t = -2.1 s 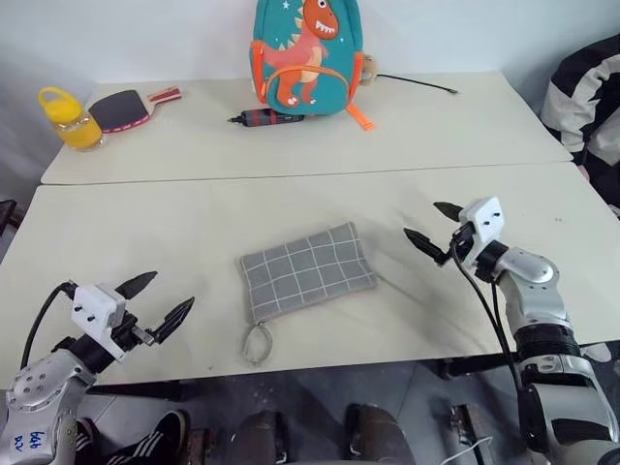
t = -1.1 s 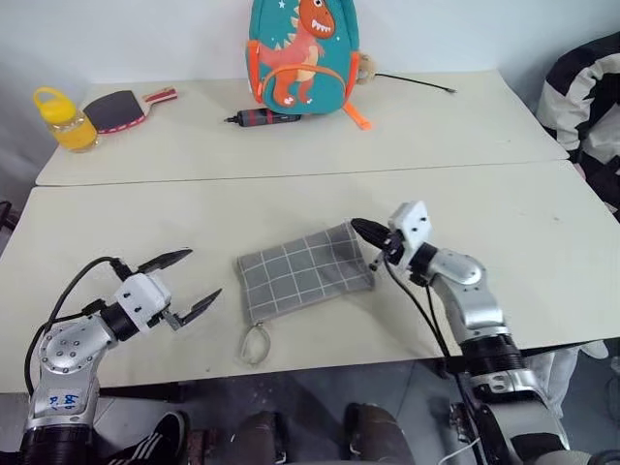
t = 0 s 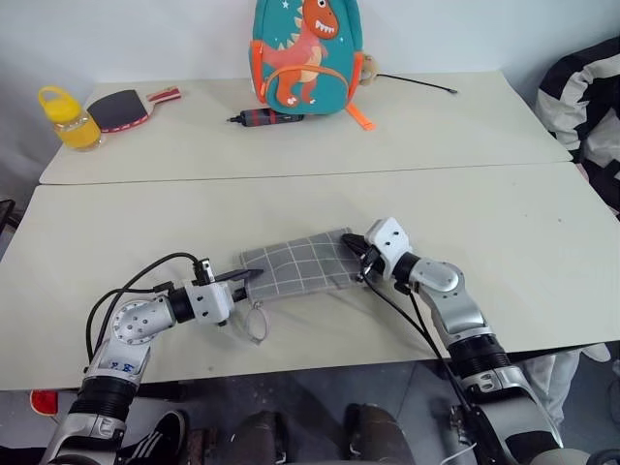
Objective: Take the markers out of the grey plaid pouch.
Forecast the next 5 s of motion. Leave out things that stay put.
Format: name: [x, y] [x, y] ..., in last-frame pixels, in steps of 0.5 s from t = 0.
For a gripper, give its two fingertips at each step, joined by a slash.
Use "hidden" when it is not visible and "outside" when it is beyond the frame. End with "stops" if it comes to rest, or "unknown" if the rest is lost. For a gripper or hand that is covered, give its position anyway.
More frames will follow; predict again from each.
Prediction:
grey plaid pouch: [301, 265] [299, 248] [300, 233] [307, 235] [288, 241] [284, 238] [289, 238] [295, 239] [303, 243] [315, 237] [343, 240]
left gripper: [263, 270]/[260, 288] [262, 258]/[258, 267] [265, 245]/[262, 255] [271, 246]/[267, 256] [243, 249]/[241, 259] [234, 246]/[233, 256] [242, 244]/[240, 255] [252, 244]/[249, 254] [261, 247]/[260, 256] [268, 249]/[270, 258] [293, 252]/[296, 258]
right gripper: [342, 235]/[341, 239] [329, 247]/[324, 263] [311, 262]/[301, 287] [304, 275]/[295, 287] [354, 255]/[350, 261] [363, 236]/[355, 249] [318, 229]/[315, 240] [298, 247]/[299, 253] [305, 236]/[305, 256] [300, 234]/[305, 251] [318, 238]/[326, 253]

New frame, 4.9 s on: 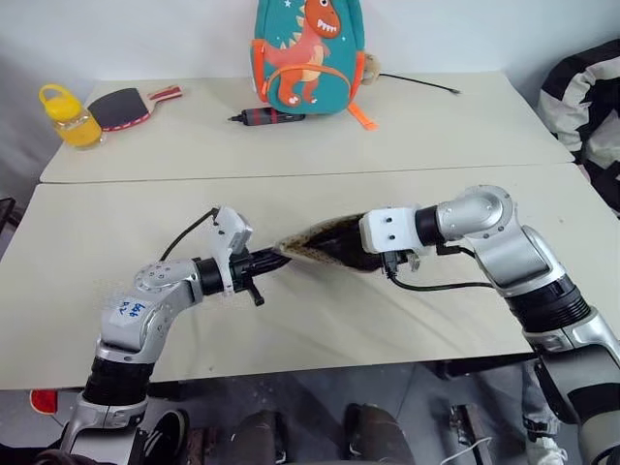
grey plaid pouch: [341, 241] [353, 235] [346, 227] [350, 237] [346, 231] [354, 242] [357, 244] [359, 246] [360, 249] [350, 249] [341, 239]
black marker with red cap: hidden hidden hidden hidden hidden hidden hidden hidden hidden [362, 248] [394, 224]
left gripper: [289, 251]/[292, 258] [311, 257]/[314, 262] [312, 249]/[314, 254] [295, 247]/[298, 254] [290, 233]/[294, 241] [299, 250]/[303, 257] [299, 233]/[312, 256] [299, 254]/[302, 260] [299, 255]/[302, 260] [291, 247]/[294, 252] [282, 241]/[284, 246]
right gripper: [316, 237]/[325, 253] [326, 241]/[332, 253] [326, 231]/[330, 244] [309, 238]/[312, 245] [317, 227]/[319, 232] [318, 244]/[321, 250] [319, 245]/[322, 251] [319, 248]/[322, 254] [323, 248]/[325, 254] [356, 241]/[360, 255] [399, 223]/[398, 232]

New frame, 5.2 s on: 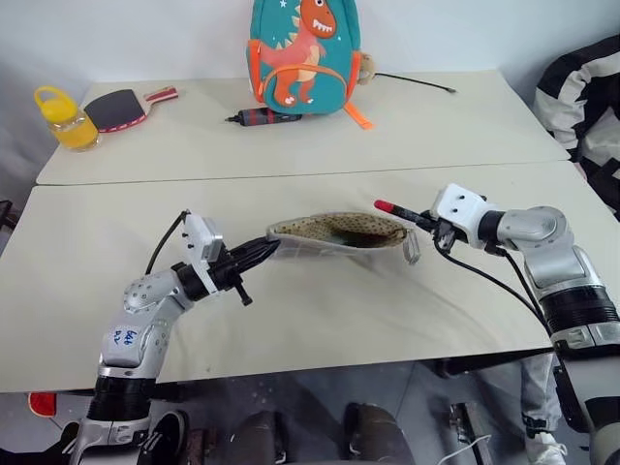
grey plaid pouch: [337, 234] [334, 233] [336, 231] [348, 241] [362, 263] [361, 273] [360, 274] [360, 273] [360, 274] [362, 270] [355, 257]
left gripper: [278, 238]/[280, 243] [276, 234]/[278, 239] [279, 233]/[281, 238] [294, 243]/[297, 248] [311, 266]/[313, 270] [313, 274]/[314, 278] [311, 274]/[313, 278] [313, 274]/[315, 278] [313, 275]/[315, 279] [310, 270]/[313, 275] [298, 257]/[302, 262]
right gripper: [417, 215]/[414, 223] [394, 191]/[392, 198] [358, 181]/[359, 186] [336, 232]/[338, 239] [354, 253]/[357, 262] [345, 263]/[350, 274] [344, 263]/[349, 277] [342, 264]/[347, 278] [340, 268]/[344, 278] [341, 261]/[342, 274] [340, 237]/[338, 257]

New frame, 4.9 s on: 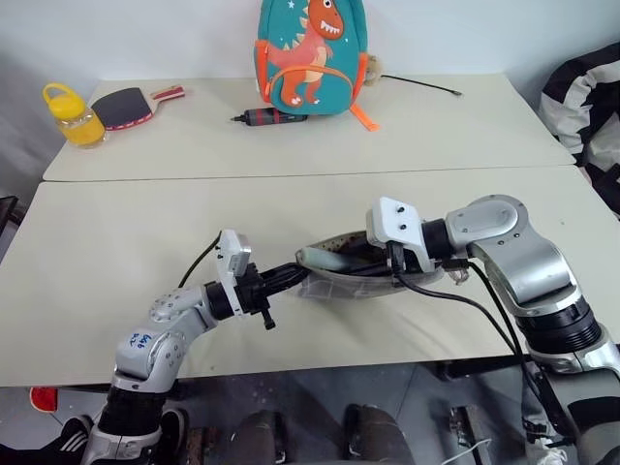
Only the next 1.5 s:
grey plaid pouch: [364, 266] [318, 222] [246, 190] [271, 213]
green highlighter: [341, 263] [333, 188] [376, 251] [386, 259]
left gripper: [307, 265]/[311, 271] [262, 221]/[265, 226] [195, 192]/[199, 198] [219, 222]/[239, 247]
right gripper: [341, 253]/[341, 271] [334, 174]/[328, 201] [374, 243]/[369, 260] [387, 242]/[382, 269]

